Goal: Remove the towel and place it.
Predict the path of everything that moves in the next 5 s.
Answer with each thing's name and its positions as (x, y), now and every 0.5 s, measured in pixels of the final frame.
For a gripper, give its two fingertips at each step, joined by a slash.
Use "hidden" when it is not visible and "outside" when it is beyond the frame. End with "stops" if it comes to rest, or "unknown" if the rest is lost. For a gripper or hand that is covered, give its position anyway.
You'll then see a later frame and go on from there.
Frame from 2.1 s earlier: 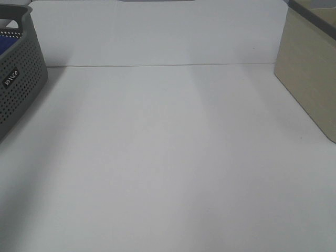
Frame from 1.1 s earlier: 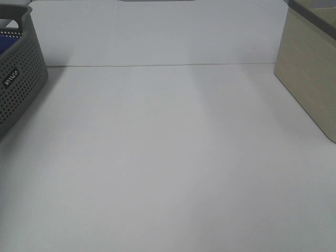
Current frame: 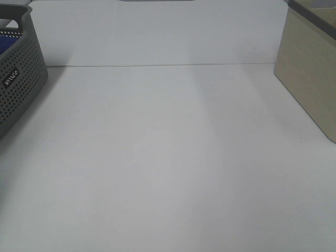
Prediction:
blue towel: (6, 44) (6, 44) (6, 44) (6, 40) (7, 30) (31, 39) (51, 47) (61, 50) (65, 51) (66, 52) (70, 52)
right gripper: outside outside outside outside outside (312, 157)/(326, 150) (228, 92)/(241, 64) (156, 65)/(165, 38) (110, 75)/(117, 51) (100, 88)/(109, 69) (108, 70)/(114, 64)

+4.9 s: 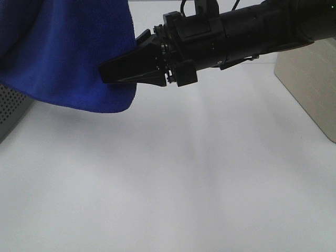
blue towel: (67, 54) (79, 46) (92, 39) (128, 49) (209, 61) (191, 53) (156, 48) (159, 38) (170, 37) (174, 47) (173, 71)
right gripper: (101, 74)/(108, 67) (126, 61)/(130, 55) (151, 48)/(153, 44) outside outside outside outside outside outside outside outside

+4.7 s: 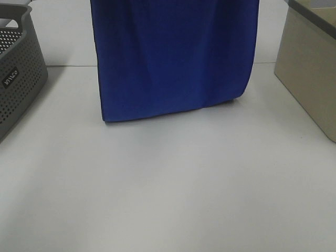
blue towel: (174, 56) (173, 84) (172, 112) (171, 140) (170, 182) stops
left gripper: outside outside outside (15, 152)/(23, 145) outside outside outside outside outside outside (56, 125)/(87, 134)
right gripper: outside outside outside (282, 132)/(289, 137) outside outside outside outside outside (240, 191)/(277, 192) (244, 96)/(275, 103)

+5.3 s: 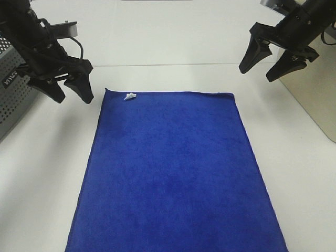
blue towel: (171, 182) (171, 182) (171, 182) (172, 181) (170, 178) (166, 174) (164, 160) (163, 157) (163, 162) (163, 165) (163, 167)
left gripper: (61, 102)/(89, 102) (88, 97)/(113, 95) (104, 100)/(127, 97) (117, 100)/(138, 100) (124, 94)/(140, 95) (126, 83)/(133, 82) (136, 58)/(140, 56) (138, 51)/(141, 49) (138, 62)/(142, 61) (138, 72)/(142, 70) (127, 75)/(141, 70)
right gripper: (242, 72)/(270, 81) (231, 84)/(255, 91) (223, 98)/(246, 104) (215, 100)/(234, 100) (213, 97)/(226, 96) (215, 90)/(221, 90) (204, 51)/(207, 54) (201, 43)/(204, 46) (198, 56)/(200, 59) (197, 62)/(199, 65) (199, 64)/(208, 69)

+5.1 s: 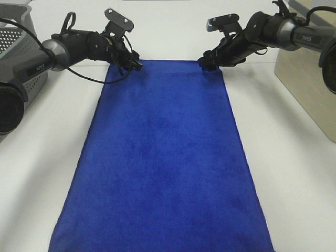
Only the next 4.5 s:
left gripper: (123, 75)/(140, 69) (121, 64)/(128, 58) outside outside outside outside outside outside outside outside
right gripper: (200, 64)/(211, 70) (206, 55)/(231, 51) outside outside outside outside outside outside outside outside

